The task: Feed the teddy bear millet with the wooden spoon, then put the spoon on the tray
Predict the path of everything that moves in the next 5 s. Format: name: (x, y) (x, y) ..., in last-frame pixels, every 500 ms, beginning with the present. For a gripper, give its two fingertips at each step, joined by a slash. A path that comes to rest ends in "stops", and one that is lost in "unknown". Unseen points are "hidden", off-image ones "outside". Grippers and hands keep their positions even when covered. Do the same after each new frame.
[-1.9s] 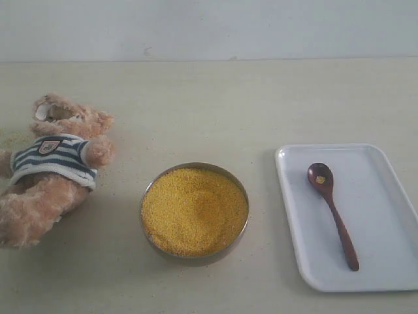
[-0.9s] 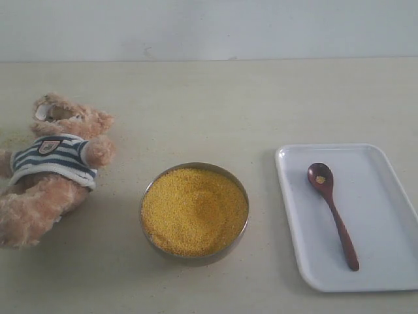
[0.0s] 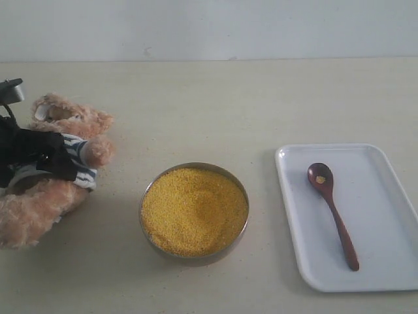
teddy bear in striped sweater: (52, 169) (50, 169) (53, 149) (67, 147) (85, 165) (81, 159) (78, 154) stops
dark wooden spoon: (334, 213) (334, 213) (334, 213) (334, 213) (334, 213) (334, 213) (334, 213) (337, 189) (320, 167) (259, 164) (245, 167)
robot's left gripper: (18, 185)/(76, 179) (31, 196)/(74, 195) (33, 167)/(55, 177) (52, 168)/(58, 194) (50, 172)/(51, 203) (47, 164)/(51, 193) (38, 163)/(44, 192) (38, 163)/(44, 192) (40, 164)/(46, 192) (38, 168)/(47, 194) (38, 168)/(47, 194)
robot's right gripper: outside outside outside outside outside outside (347, 211)/(381, 200) (321, 222)/(353, 215) (323, 164)/(327, 160) (260, 157)/(258, 151) (250, 164)/(246, 160)

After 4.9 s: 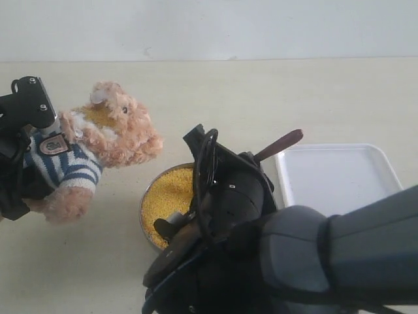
dark wooden spoon: (248, 164) (231, 182) (233, 198) (251, 217) (243, 221) (223, 201) (166, 149) (129, 136) (114, 139) (104, 137) (115, 129)
robot's right gripper: (250, 164)/(246, 159) (234, 182)/(230, 178) (229, 204)/(226, 198) (253, 223)/(252, 217) (242, 221)/(244, 216) (242, 218)/(244, 212) (168, 153)/(172, 148) (123, 142)/(128, 138) (112, 149)/(117, 147) (88, 134)/(94, 134) (90, 140)/(95, 142)

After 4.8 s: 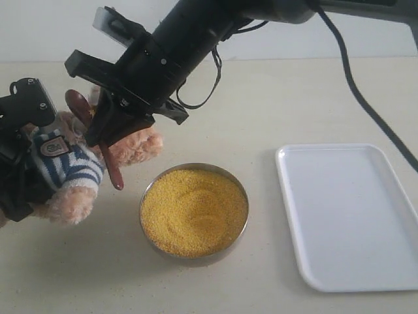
teddy bear in striped sweater: (78, 154) (78, 150) (78, 150) (70, 147) (59, 143) (54, 153) (54, 173) stops
dark wooden spoon: (98, 136) (142, 119) (193, 62) (258, 111) (327, 189) (349, 221) stops
robot's left gripper: (38, 173)/(49, 198) (39, 171)/(50, 196) (39, 170)/(50, 195) (38, 165)/(56, 185) (33, 161)/(59, 172) (31, 166)/(59, 174) (42, 202)/(70, 203) (33, 195)/(85, 193) (17, 170)/(81, 170) outside outside
robot's right gripper: (91, 142)/(96, 143) (138, 132)/(143, 132) (184, 52)/(189, 50) (312, 117)/(317, 114) (355, 217)/(360, 216) (335, 226)/(373, 218) (339, 179)/(384, 174) (335, 182)/(380, 176) (336, 181)/(380, 176) (391, 83)/(391, 83) outside

